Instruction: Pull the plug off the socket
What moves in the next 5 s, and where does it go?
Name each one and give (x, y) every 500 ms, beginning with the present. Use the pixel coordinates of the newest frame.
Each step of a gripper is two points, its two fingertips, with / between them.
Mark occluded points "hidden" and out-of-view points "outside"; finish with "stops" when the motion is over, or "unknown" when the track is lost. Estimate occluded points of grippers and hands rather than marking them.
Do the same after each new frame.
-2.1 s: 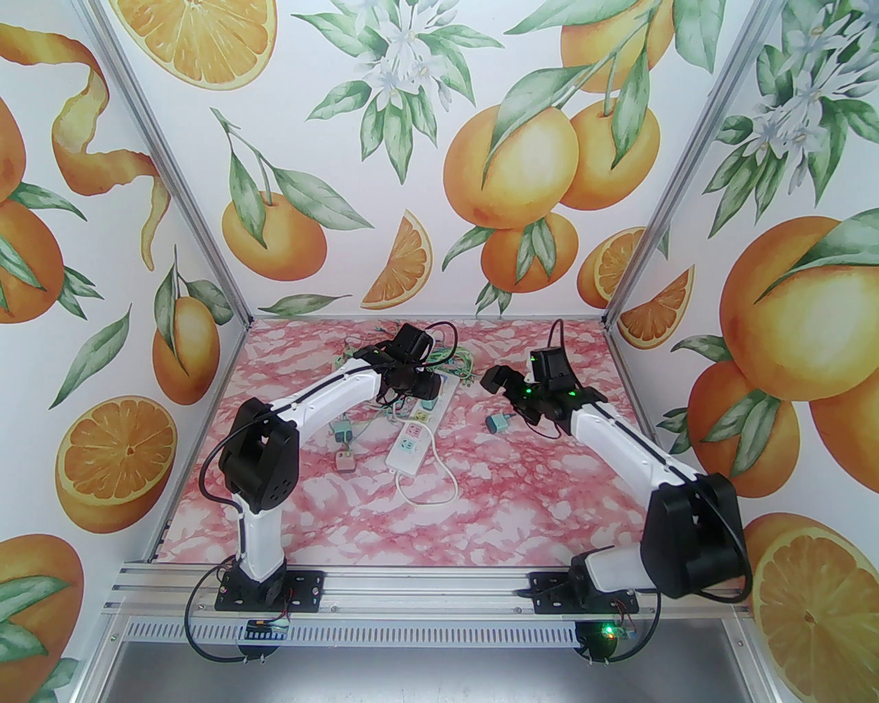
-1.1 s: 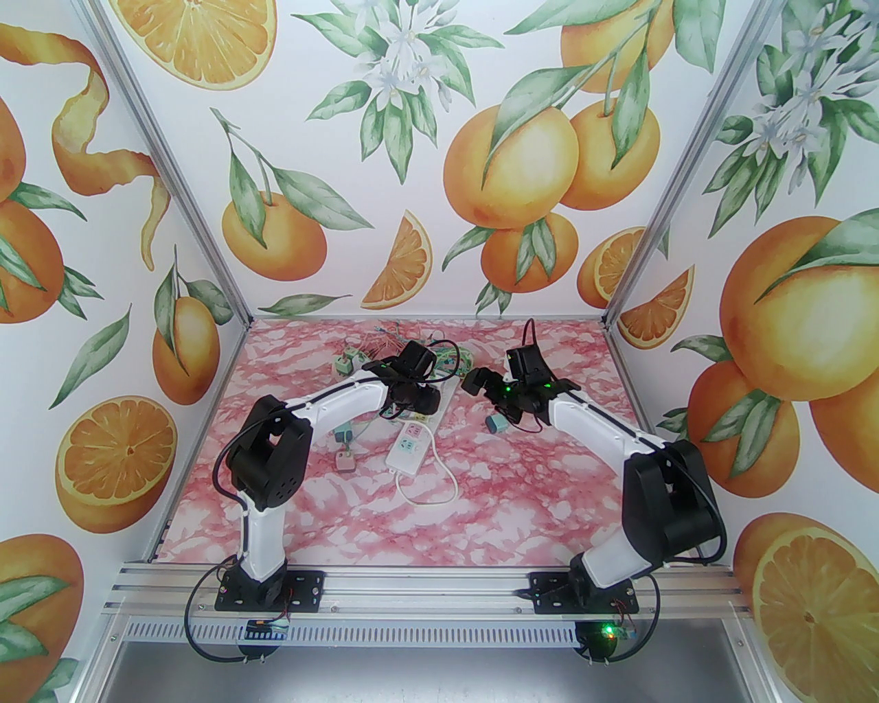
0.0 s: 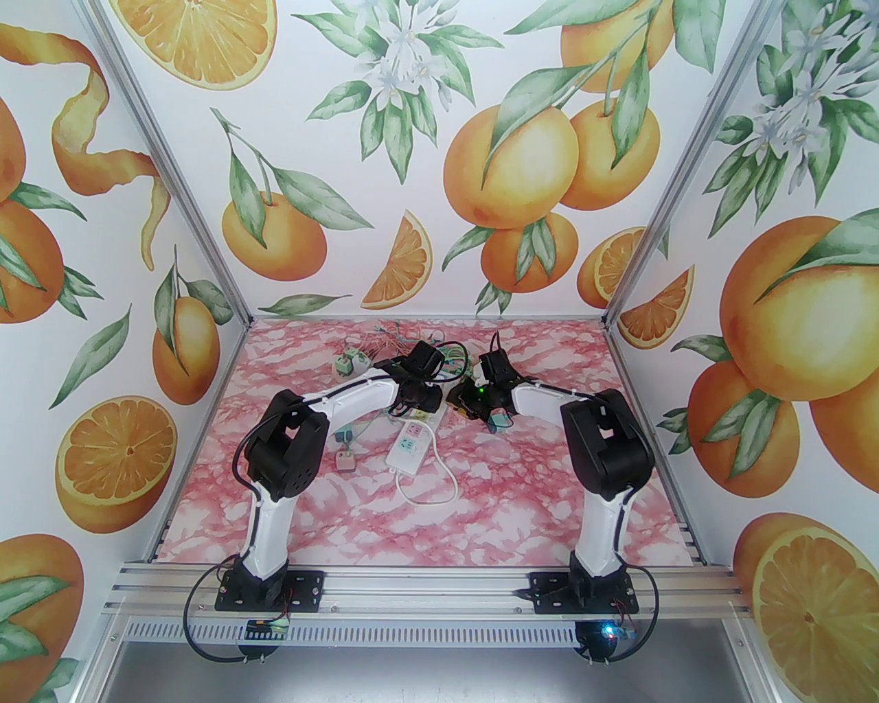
teal charger with black cable: hidden hidden hidden hidden (411, 401) hidden hidden hidden (368, 438) stops
left gripper: (426, 409)/(433, 398) (426, 409)/(433, 398) (421, 407)/(428, 396) (417, 404)/(424, 394) (408, 402)/(415, 392) (384, 403)/(389, 392) (370, 424)/(373, 413) (369, 437)/(372, 425) (382, 419)/(385, 403) (416, 406)/(423, 391) (435, 397)/(442, 380)

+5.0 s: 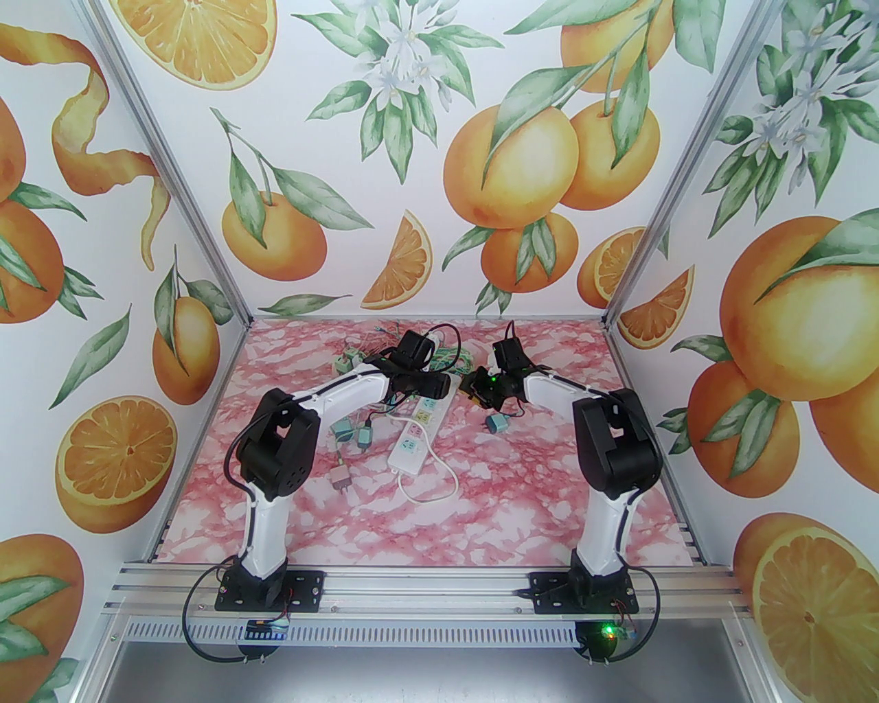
left gripper: (435, 397)/(442, 380) (435, 394)/(442, 378) (435, 394)/(442, 378) (435, 393)/(441, 378) (435, 393)/(441, 379) (435, 394)/(442, 380) (433, 393)/(440, 379) (431, 393)/(438, 379) (424, 383)/(431, 369) (434, 390)/(441, 376) (450, 421)/(459, 409)
right gripper: (460, 387)/(470, 398) (459, 383)/(468, 394) (455, 386)/(464, 397) (452, 384)/(461, 395) (450, 383)/(460, 394) (450, 383)/(460, 394) (449, 384)/(459, 395) (449, 387)/(458, 398) (448, 389)/(457, 400) (460, 383)/(470, 394) (507, 391)/(516, 402)

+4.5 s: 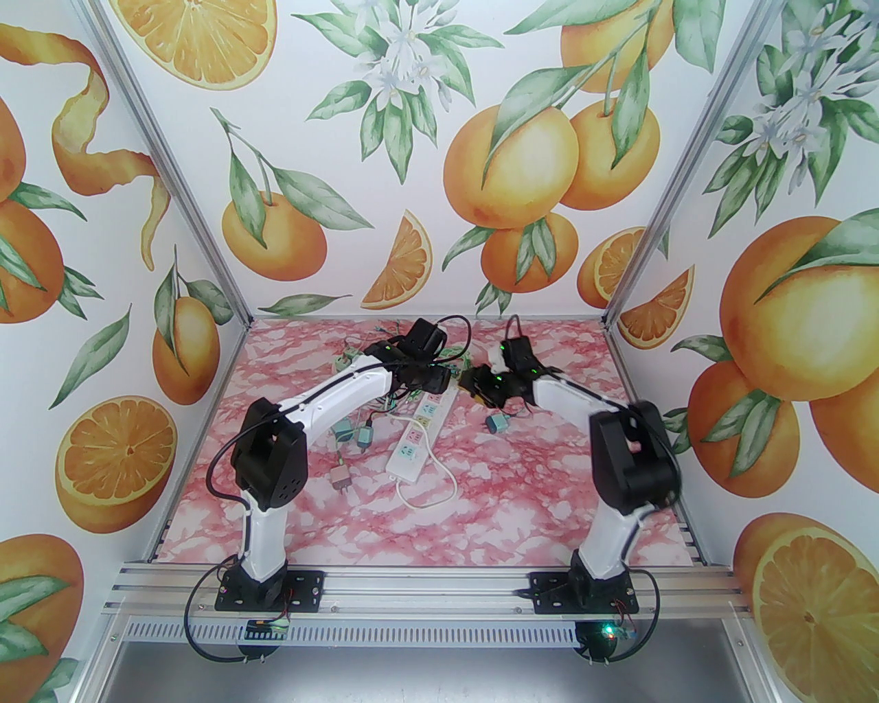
white power strip: (422, 430) (422, 430) (422, 430) (422, 430) (422, 430) (422, 430) (422, 430) (422, 430) (422, 430) (433, 428) (450, 426)
left gripper: (434, 390)/(441, 376) (450, 421)/(459, 409) (465, 448)/(476, 436) (476, 454)/(489, 443) (479, 453)/(493, 440) (449, 415)/(462, 400) (397, 382)/(403, 365) (353, 365)/(350, 349) (338, 360)/(332, 345) (342, 355)/(337, 342) (342, 348)/(337, 337)
right gripper: (460, 383)/(470, 394) (507, 391)/(516, 402) (543, 397)/(552, 408) (537, 395)/(547, 406) (528, 394)/(538, 405) (505, 391)/(515, 402) (479, 394)/(490, 405) (402, 405)/(414, 413) (371, 430)/(374, 446) (387, 433)/(391, 449) (410, 433)/(413, 447)

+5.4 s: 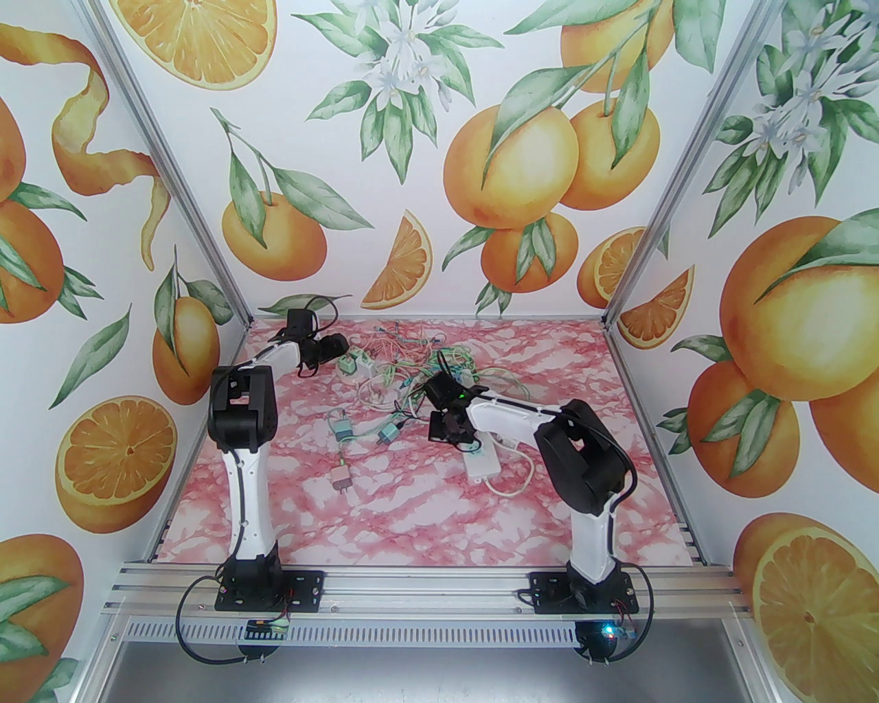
white power strip: (471, 424) (504, 417) (510, 415) stops
teal charger with black cable: (389, 431) (427, 428) (449, 433) (471, 438) stops
teal charger: (342, 430) (368, 430) (385, 437) (402, 444) stops
pink charger: (341, 476) (350, 475) (369, 471) (389, 467) stops
round pink socket: (356, 369) (380, 394) (396, 405) (411, 416) stops
light green plug: (347, 361) (376, 383) (391, 393) (407, 402) (408, 402) (409, 402) (411, 402) (409, 402) hidden hidden hidden
small white plug: (365, 365) (396, 386) (411, 394) (427, 402) (427, 402) (427, 402) (427, 402) (422, 397) stops
left gripper: (349, 351)/(345, 341) (371, 379)/(367, 367) (379, 391)/(376, 378) (387, 402)/(385, 389) (397, 409)/(397, 395) (402, 413)/(407, 398) stops
right gripper: (431, 427)/(434, 441) (464, 417)/(467, 431) (458, 416)/(462, 430) (452, 415)/(457, 428) (431, 408)/(437, 420) (430, 406)/(435, 419) (430, 406)/(435, 419) (423, 397)/(429, 408) (426, 386)/(429, 397) (422, 394)/(428, 405) (418, 402)/(427, 414)

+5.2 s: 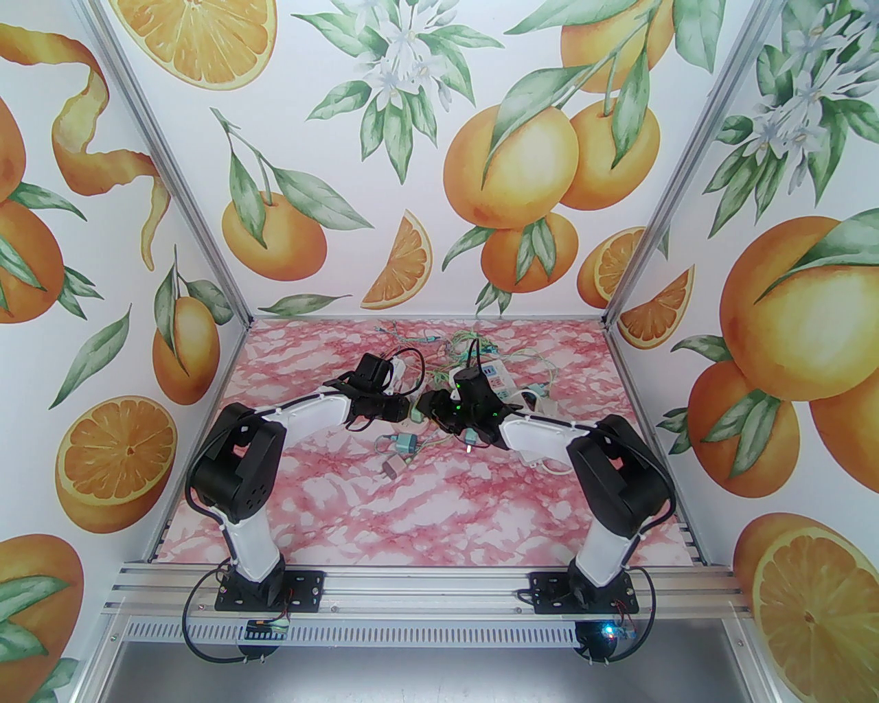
left gripper: (407, 416)/(411, 402) (407, 416)/(411, 402) (407, 416)/(411, 402) (405, 417)/(410, 404) (401, 417)/(407, 405) (397, 415)/(402, 403) (396, 417)/(401, 405) (395, 413)/(400, 401) (389, 407)/(395, 395) (364, 385)/(370, 373) (350, 383)/(360, 374)

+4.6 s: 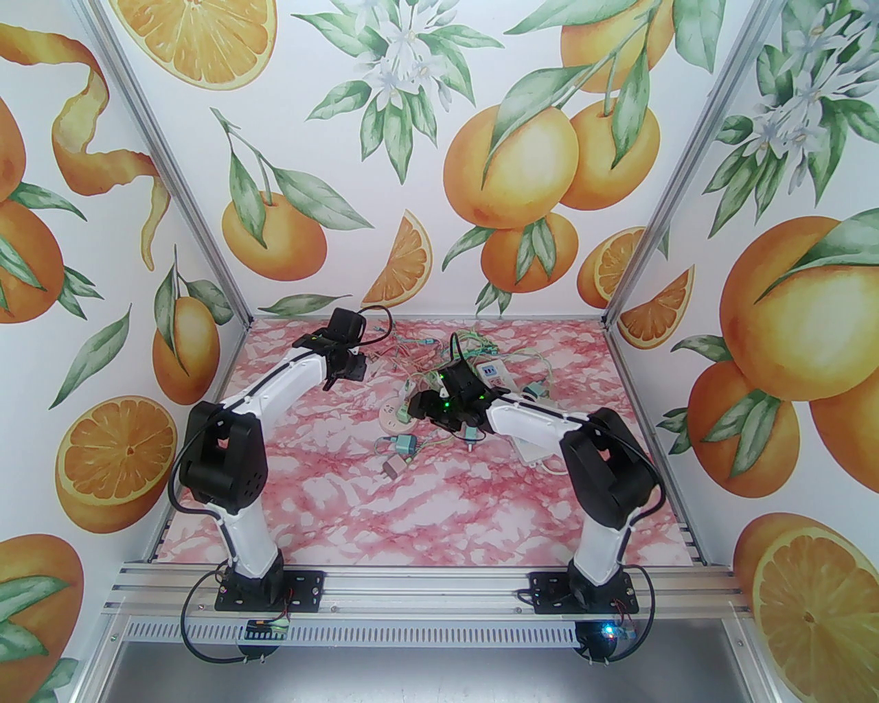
light green plug: hidden hidden hidden hidden hidden (358, 400) (348, 409) (342, 415) (342, 415) (342, 415) hidden
left gripper: (356, 378)/(363, 367) (348, 384)/(359, 376) (349, 390)/(360, 383) (351, 392)/(363, 386) (353, 395)/(365, 389) (356, 397)/(368, 391) (351, 401)/(367, 397) (354, 405)/(368, 401) (366, 409)/(372, 400) (379, 413)/(375, 400) (398, 419)/(396, 406)
right gripper: (408, 409)/(419, 419) (414, 400)/(427, 408) (446, 401)/(459, 409) (444, 402)/(456, 411) (442, 404)/(454, 412) (439, 405)/(452, 413) (440, 408)/(453, 417) (434, 412)/(447, 421) (418, 417)/(430, 425) (401, 422)/(413, 430) (403, 417)/(416, 425)

